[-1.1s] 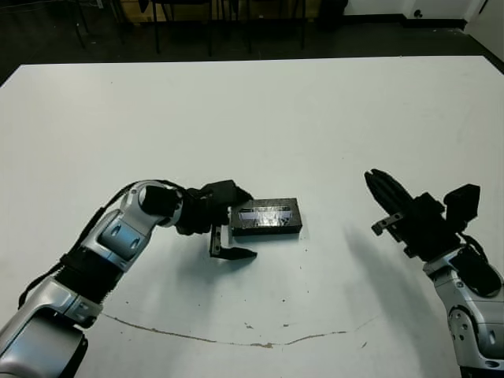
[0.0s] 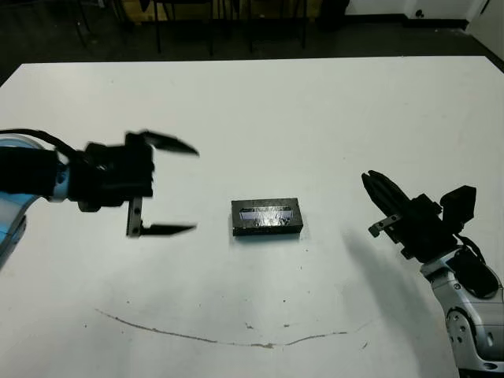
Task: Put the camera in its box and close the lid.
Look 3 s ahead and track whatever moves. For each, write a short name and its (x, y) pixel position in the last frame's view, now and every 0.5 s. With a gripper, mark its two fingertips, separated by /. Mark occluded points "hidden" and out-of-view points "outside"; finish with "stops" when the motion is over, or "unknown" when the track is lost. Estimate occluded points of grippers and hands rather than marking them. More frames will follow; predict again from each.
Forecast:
left gripper: (199, 154)/(197, 227) (225, 116)/(261, 138) (276, 173)/(285, 178) (277, 195)/(282, 198) (272, 193)/(277, 196) (221, 164)/(226, 167) (171, 135)/(176, 138)
right gripper: (362, 174)/(369, 170) (363, 174)/(369, 170) (361, 173)/(369, 170) (361, 175)/(368, 171) (361, 178)/(368, 174) (358, 180)/(365, 177) (354, 183)/(361, 180)

